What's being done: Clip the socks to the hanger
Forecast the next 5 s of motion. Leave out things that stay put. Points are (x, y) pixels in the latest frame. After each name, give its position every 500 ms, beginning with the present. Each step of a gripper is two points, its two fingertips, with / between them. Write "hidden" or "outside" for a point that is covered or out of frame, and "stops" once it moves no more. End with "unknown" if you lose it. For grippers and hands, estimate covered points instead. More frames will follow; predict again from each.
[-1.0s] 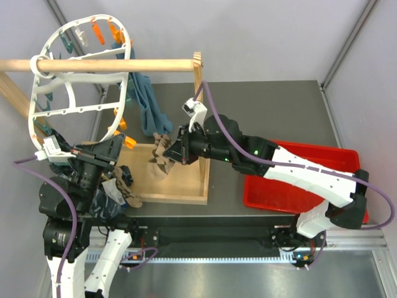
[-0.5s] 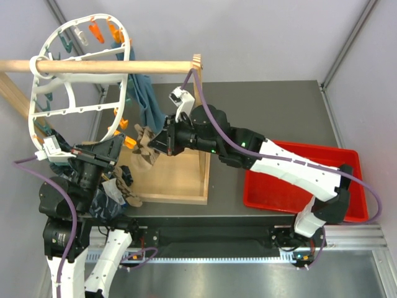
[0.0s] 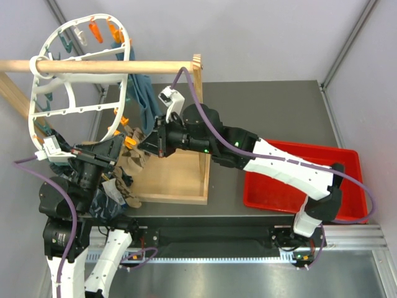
brown argyle sock: (133, 151) (131, 154) (131, 154) (132, 152) (135, 148) (135, 148) (133, 150) (131, 153) (134, 163) (128, 170) (131, 170)
white oval clip hanger: (80, 86) (80, 86) (80, 86) (80, 86) (80, 86) (80, 86) (79, 86) (79, 86) (77, 91) stops
robot's left gripper: (121, 135)/(122, 134) (121, 135)/(122, 134) (122, 135)/(122, 134) (122, 135)/(122, 134) (122, 135)/(122, 134) (121, 135)/(122, 134) (121, 135)/(122, 134) (121, 137)/(123, 134) (120, 141)/(123, 134) (129, 158)/(137, 159) (145, 170)/(152, 171)
robot's right gripper: (139, 146)/(139, 146) (137, 148)/(137, 148) (137, 148)/(137, 148) (137, 145)/(137, 145) (138, 143)/(138, 143) (137, 144)/(137, 144) (136, 146)/(136, 146) (136, 147)/(136, 147) (131, 148)/(138, 144) (162, 166)/(179, 153) (197, 186)/(213, 170)

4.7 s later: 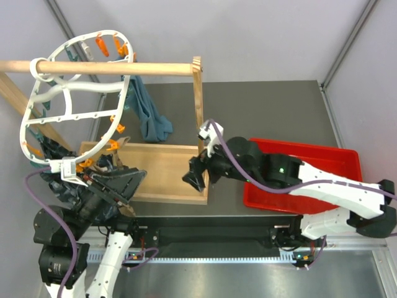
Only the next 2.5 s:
brown argyle sock: (121, 169) (139, 171) (131, 172) (136, 174) (138, 163) (131, 178)
robot's left gripper: (137, 168)/(144, 171) (148, 166)/(154, 166) (140, 170)/(150, 179) (147, 143)/(159, 154) (166, 134)/(176, 143) (166, 146)/(177, 154)
robot's right gripper: (184, 177)/(199, 161) (205, 191)/(223, 177) (207, 184)/(226, 172) (212, 177)/(231, 165) (221, 173)/(240, 166) (224, 172)/(244, 168)

